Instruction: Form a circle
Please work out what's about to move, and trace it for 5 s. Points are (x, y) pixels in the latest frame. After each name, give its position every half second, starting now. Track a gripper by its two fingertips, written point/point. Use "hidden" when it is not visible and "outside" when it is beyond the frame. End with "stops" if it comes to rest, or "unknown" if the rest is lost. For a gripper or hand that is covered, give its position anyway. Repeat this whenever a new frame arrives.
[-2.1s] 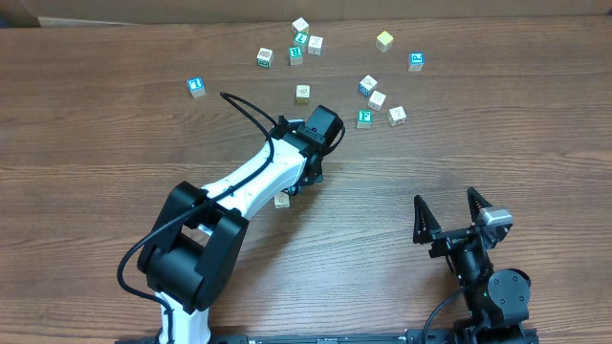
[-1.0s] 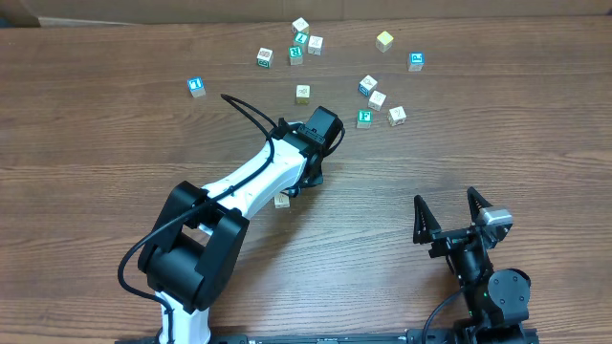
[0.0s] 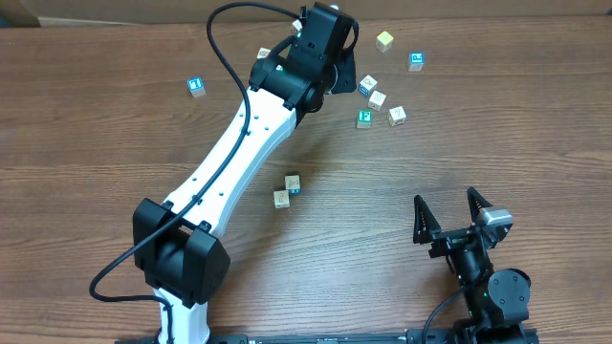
robot's left gripper: (328, 69)/(348, 67) (337, 72)/(353, 72) (349, 122)/(360, 124) (317, 190)/(318, 190) (314, 216)/(314, 216) (304, 214)/(304, 214) (303, 206)/(303, 206) (302, 205)/(302, 205) (296, 207)/(296, 207) (290, 205)/(290, 205) (302, 213)/(302, 213)

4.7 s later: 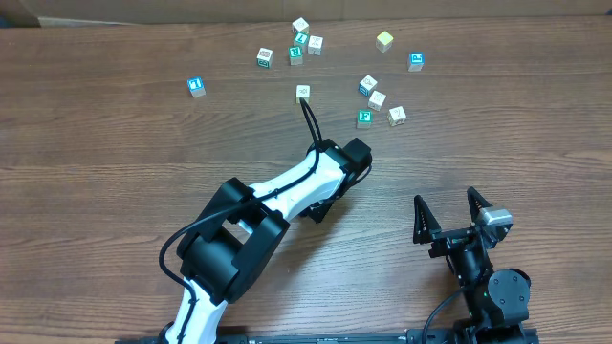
robot's left gripper: (290, 205)/(290, 205) (309, 209)/(309, 209) (254, 184)/(254, 184) (256, 205)/(256, 205) (260, 206)/(260, 206) (262, 203)/(262, 203) (264, 206)/(264, 205) stops

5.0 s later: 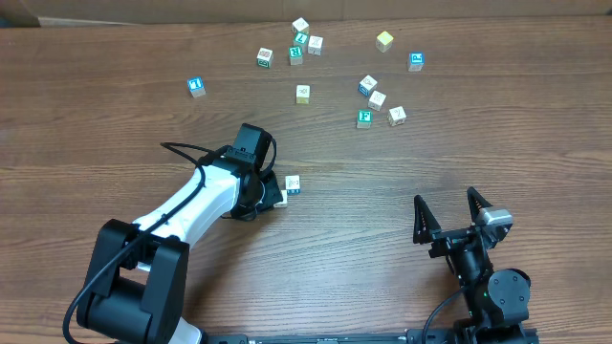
robot's left gripper: (268, 205)/(268, 205) (267, 202)/(267, 202) (267, 202)/(268, 202) (269, 203)/(269, 203) (269, 203)/(269, 203) (216, 200)/(252, 184) (187, 198)/(226, 177) stops
robot's right gripper: (421, 198)/(468, 189) (421, 198)/(468, 189) (421, 198)/(468, 189) (421, 198)/(468, 189) (421, 198)/(468, 189) (421, 198)/(468, 189) (421, 198)/(468, 189) (418, 198)/(464, 186) (411, 203)/(450, 192) (416, 199)/(455, 192) (412, 205)/(451, 196)

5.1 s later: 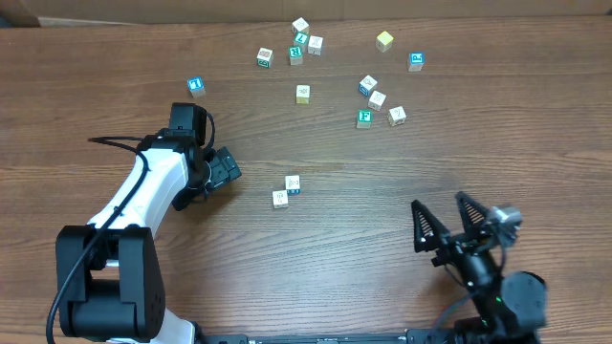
robot's right gripper: (418, 203)/(458, 193) (436, 156)/(487, 149) (435, 49)/(494, 51) (433, 43)/(456, 50) (406, 80)/(434, 88) (396, 105)/(426, 108) (394, 109)/(420, 111) (390, 107)/(413, 108) (390, 109)/(410, 109) (392, 117)/(411, 118) (398, 116)/(406, 116)

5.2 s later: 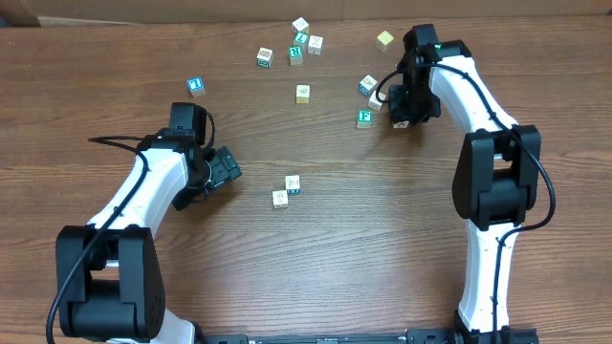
white picture block: (401, 119) (411, 121) (381, 164) (341, 207) (345, 214) (348, 218) (349, 219) (349, 219) (349, 219) (348, 218) (343, 214)
robot's right gripper: (399, 119)/(407, 119) (423, 96)/(433, 97) (378, 159)/(387, 159) (339, 206)/(348, 206) (342, 214)/(351, 215) (344, 217)/(356, 218) (344, 219)/(358, 219) (342, 219)/(360, 220) (335, 218)/(366, 219) (343, 218)/(359, 219) (341, 213)/(352, 214)

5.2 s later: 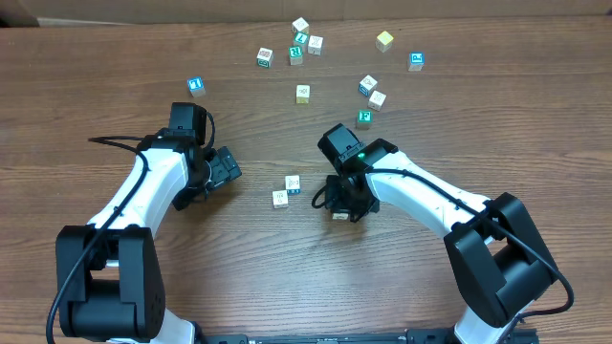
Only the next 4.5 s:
white picture block: (340, 212) (333, 203) hidden hidden hidden hidden hidden hidden hidden (306, 199)
robot's right gripper: (338, 208)/(348, 209) (330, 200)/(340, 201) (317, 204)/(327, 204) (318, 205)/(327, 205) (309, 203)/(319, 202) (306, 200)/(318, 198) (305, 202)/(317, 201) (304, 203)/(320, 201) (305, 202)/(319, 200) (305, 196)/(316, 195)

